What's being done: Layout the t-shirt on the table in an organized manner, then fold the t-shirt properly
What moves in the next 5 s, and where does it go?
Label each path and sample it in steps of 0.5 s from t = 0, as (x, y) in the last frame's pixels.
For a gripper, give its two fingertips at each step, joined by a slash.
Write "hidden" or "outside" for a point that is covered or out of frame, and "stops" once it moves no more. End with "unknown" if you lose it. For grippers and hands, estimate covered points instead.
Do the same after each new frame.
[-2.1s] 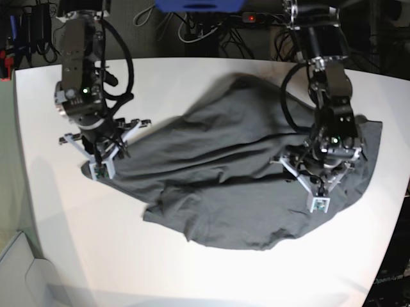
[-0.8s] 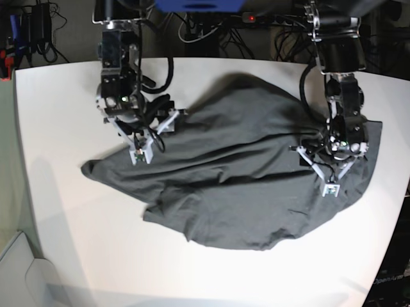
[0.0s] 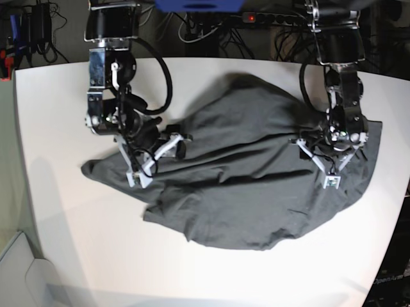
dark grey t-shirt: (244, 169) (245, 169) (245, 169) (260, 172) (276, 175) (283, 171) (290, 166) (295, 161) (295, 158) (293, 155) (293, 154)
robot's left gripper: (323, 155)/(305, 153) (323, 154)/(304, 153) (323, 154)/(305, 153) (323, 153)/(304, 151) (322, 148)/(304, 146) (322, 139)/(303, 137) (323, 138)/(304, 136) (322, 136)/(304, 134) (327, 130)/(308, 127) (343, 133)/(324, 133) (349, 139)/(329, 140)
robot's right gripper: (185, 153)/(168, 153) (156, 148)/(138, 145) (165, 154)/(147, 150) (164, 171)/(163, 171) (246, 210)/(245, 210) (273, 187)/(272, 188) (310, 166)/(310, 167) (317, 159)/(316, 160) (319, 143)/(303, 162) (300, 176)/(280, 192) (262, 156)/(243, 171)

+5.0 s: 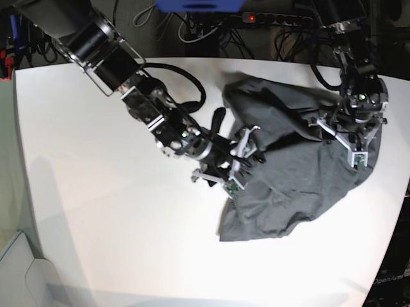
dark grey t-shirt: (293, 154) (293, 154) (293, 154) (293, 154) (294, 155) (294, 157) (294, 160) (292, 184) (290, 181) (296, 179) (300, 177)
robot's left gripper: (349, 139)/(329, 140) (368, 123)/(350, 125) (366, 123)/(348, 125) (367, 122)/(350, 125) (367, 122)/(350, 125) (367, 122)/(350, 125) (377, 119)/(360, 121) (390, 124)/(372, 125) (395, 131)/(377, 133) (403, 158)/(383, 160) (375, 144)/(357, 147)
robot's right gripper: (264, 158)/(245, 173) (249, 163)/(230, 176) (261, 162)/(242, 175) (262, 153)/(243, 166) (265, 157)/(259, 162) (299, 208)/(297, 210) (273, 259)/(271, 261) outside (179, 296)/(177, 297) (254, 280)/(252, 282) (284, 298)/(282, 300)

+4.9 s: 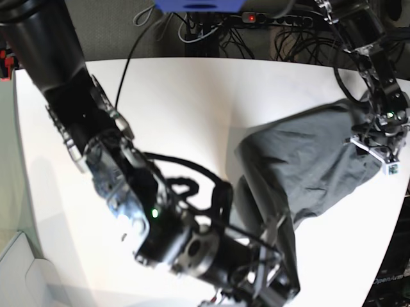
dark grey t-shirt: (301, 177) (297, 180) (294, 184) (296, 182) (297, 186) (297, 183) (296, 181) (296, 180) (296, 180) (297, 179) (300, 177)
robot's left gripper: (380, 150)/(362, 153) (377, 131)/(360, 134) (381, 123)/(364, 125) (383, 122)/(366, 124) (388, 124)/(370, 126) (355, 171)/(333, 170) (337, 154)/(319, 155) (378, 141)/(361, 144) (375, 137)/(358, 140) (403, 127)/(387, 132) (396, 112)/(381, 117)
robot's right gripper: (293, 285)/(291, 287) (244, 302)/(242, 303) outside (224, 303)/(222, 304) outside (263, 297)/(261, 298) (274, 284)/(257, 291) (250, 242)/(228, 251) (240, 173)/(215, 181) (237, 178)/(214, 182) (255, 175)/(234, 181)

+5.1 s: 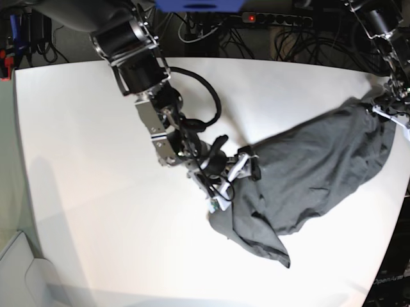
dark grey t-shirt: (300, 177) (301, 173) (301, 170) (301, 165) (302, 159) (301, 156) (301, 156) (301, 156) (300, 155) (292, 150) (284, 144)
robot's left gripper: (396, 112)/(381, 117) (396, 112)/(381, 117) (396, 112)/(381, 118) (396, 110)/(381, 115) (397, 105)/(381, 109) (397, 103)/(382, 107) (400, 106)/(384, 110) (403, 109)/(387, 113) (403, 108)/(387, 112) (403, 109)/(387, 113) (408, 119)/(393, 124)
robot's right gripper: (258, 175)/(236, 180) (253, 175)/(248, 176) (269, 192)/(268, 193) (311, 173)/(310, 174) (294, 158)/(289, 162) (302, 167)/(292, 175) (241, 143)/(225, 149) (257, 134)/(236, 140) (262, 141)/(242, 146) (241, 142)/(239, 143) (185, 117)/(183, 118)

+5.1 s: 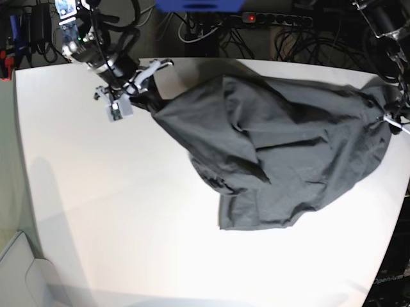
dark grey t-shirt: (282, 143) (262, 142) (243, 142) (224, 141) stops
robot's left gripper: outside/(395, 129) outside/(394, 130) (399, 166)/(382, 171) (279, 197)/(277, 197) (310, 189)/(309, 189) (332, 180)/(331, 180) (332, 180)/(331, 180) (335, 181)/(334, 181) stops
robot's right gripper: (165, 109)/(163, 110) (89, 110)/(88, 111) (85, 108)/(84, 108) (86, 111)/(84, 111) (64, 119)/(62, 119) (53, 130)/(52, 130) (55, 120)/(53, 120) (68, 110)/(66, 110) (76, 102)/(68, 100) (65, 133)/(53, 132) (123, 181)/(97, 187)

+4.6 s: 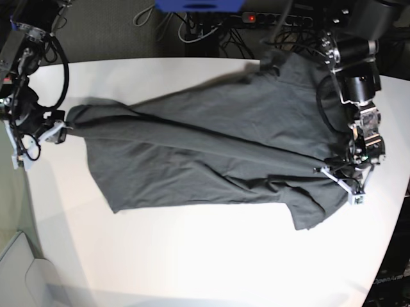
dark grey t-shirt: (224, 144) (224, 144) (224, 146) (224, 152) (224, 157) (224, 159) (224, 159) (224, 159) (224, 159) (224, 159) (228, 160)
robot's left gripper: (337, 179)/(337, 179) (337, 179)/(337, 180) (337, 183)/(337, 183) (344, 204)/(343, 204) (353, 158)/(353, 158) (339, 144)/(339, 144) (343, 167)/(342, 167) (355, 188)/(354, 188) (357, 144)/(353, 145) (349, 135)/(322, 138) (340, 145)/(338, 145)
robot's right gripper: (66, 137)/(49, 134) (150, 189)/(125, 200) (205, 192)/(184, 202) (198, 194)/(177, 202) (154, 208)/(132, 211) (122, 234)/(99, 235) (141, 231)/(114, 233) (146, 204)/(120, 206) (143, 199)/(117, 201) (147, 198)/(121, 200) (146, 198)/(120, 200)

